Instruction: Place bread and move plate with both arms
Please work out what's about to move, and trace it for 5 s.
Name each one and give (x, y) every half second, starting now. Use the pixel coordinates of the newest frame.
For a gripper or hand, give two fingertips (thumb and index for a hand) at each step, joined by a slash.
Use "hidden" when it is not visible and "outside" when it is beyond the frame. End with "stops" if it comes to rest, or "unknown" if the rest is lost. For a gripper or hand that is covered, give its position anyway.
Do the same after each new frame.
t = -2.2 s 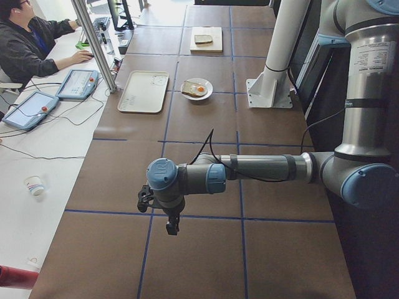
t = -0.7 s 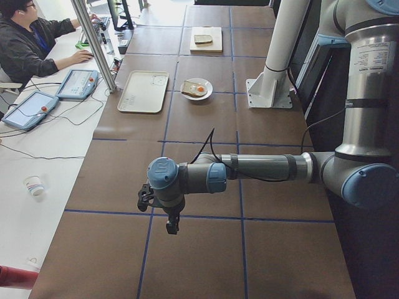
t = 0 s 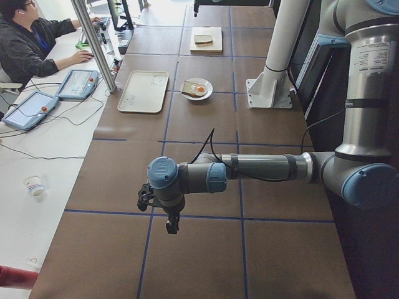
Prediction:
plain bread slice: (203, 39) (203, 39) (203, 39) (203, 39) (203, 39) (203, 39) (203, 39) (204, 39) (203, 37) (197, 34) (190, 30)
human hand on the left: (95, 22)/(102, 20) (95, 22)/(102, 20) (95, 22)/(102, 20) (95, 22)/(102, 20) (94, 23)/(100, 21) (89, 25)/(94, 23) (85, 27)/(89, 25) (82, 29)/(85, 27) stops
robot's right gripper: (196, 20)/(198, 17) (199, 32)/(201, 28) (202, 38)/(204, 34) (203, 39)/(204, 35) (203, 40)/(204, 37) (203, 40)/(204, 38) (204, 39)/(204, 39) (205, 39)/(205, 38) (205, 36)/(205, 35) (202, 29)/(202, 29) (195, 26)/(195, 26)

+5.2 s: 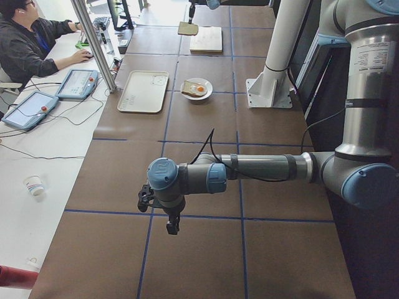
plain bread slice: (188, 29) (183, 46) (186, 59) (190, 72) (195, 84) stops
robot's left gripper: (177, 230)/(181, 206) (178, 231)/(182, 207) (178, 231)/(182, 208) (178, 231)/(182, 208) (178, 232)/(182, 208) (178, 231)/(182, 208) (172, 222)/(176, 200) (162, 187)/(165, 166) (164, 152)/(164, 133) (167, 131)/(165, 113) (182, 115)/(178, 98)
robot's right gripper: (191, 27)/(191, 27) (185, 41)/(185, 41) (194, 67)/(194, 67) (196, 79)/(197, 79) (200, 82)/(200, 82) (199, 81)/(200, 81) (189, 68)/(192, 68) (182, 53)/(185, 50) (183, 41)/(183, 34) (189, 23)/(187, 17) (195, 13)/(194, 8)

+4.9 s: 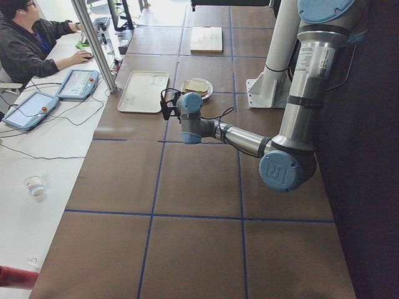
plain bread slice: (196, 87) (196, 87) (196, 87) (196, 87) (196, 86) (195, 86) (195, 86) (190, 82) (180, 77) (171, 72) (159, 74)
white round plate: (196, 89) (196, 89) (196, 89) (196, 89) (196, 89) (196, 88) (196, 88) (190, 85) (181, 80) (172, 76) (160, 78)
bread slice with fried egg: (195, 89) (195, 89) (195, 89) (195, 89) (194, 89) (194, 88) (194, 88) (189, 85) (179, 81) (170, 76) (159, 79)
human hand on the left: (82, 29)/(85, 27) (82, 29)/(85, 27) (82, 29)/(85, 27) (82, 29)/(85, 27) (82, 29)/(85, 27) (82, 29)/(85, 27) (82, 29)/(85, 27) (84, 28)/(89, 26) (89, 25)/(94, 24) (93, 22)/(100, 21) (95, 22)/(102, 20)
robot's left gripper: (178, 118)/(174, 101) (193, 104)/(190, 91) (197, 103)/(195, 94) (199, 103)/(197, 96) (201, 102)/(199, 96) (201, 101)/(199, 95) (201, 100)/(199, 95) (200, 97)/(200, 95) (198, 88)/(197, 87) (186, 82)/(186, 82) (166, 80)/(166, 80)

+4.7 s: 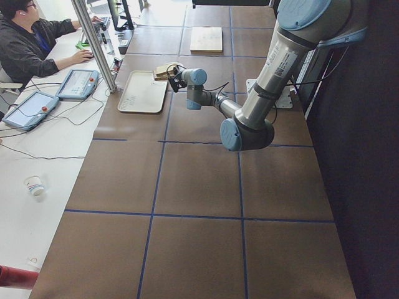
plain bread slice: (166, 70) (152, 78) (142, 84) stops
white round plate: (168, 73) (154, 82) (144, 89) stops
bread slice with fried egg: (166, 74) (152, 83) (142, 89) stops
human hand on the right: (88, 52)/(94, 55) (88, 52)/(94, 55) (88, 52)/(94, 55) (87, 51)/(93, 54) (82, 47)/(89, 48) (64, 50)/(69, 52) (44, 56)/(45, 59) (24, 61)/(22, 65) stops
human hand on the left: (95, 21)/(102, 20) (95, 22)/(101, 20) (95, 22)/(101, 21) (92, 23)/(98, 21) (77, 24)/(82, 22) (57, 37)/(60, 37) (35, 53)/(36, 55) (14, 68)/(12, 73) stops
robot's left gripper: (176, 79)/(176, 78) (159, 86)/(159, 86) (154, 92)/(153, 91) (156, 94)/(152, 89) (163, 99)/(155, 85) (166, 111)/(160, 96) (162, 144)/(161, 128) (155, 183)/(160, 165) (163, 216)/(170, 195) (185, 223)/(188, 200) (190, 219)/(193, 196)
robot's right gripper: (195, 11)/(194, 7) (195, 11)/(194, 7) (195, 11)/(194, 6) (194, 11)/(194, 6) (195, 11)/(194, 6) (195, 9)/(194, 5) (196, 6)/(196, 2) (201, 6)/(201, 1) stops

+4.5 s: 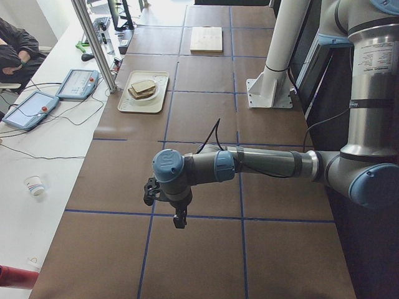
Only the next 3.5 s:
robot's left gripper: (184, 224)/(188, 200) (190, 220)/(193, 197) (191, 221)/(194, 199) (192, 225)/(195, 202) stops

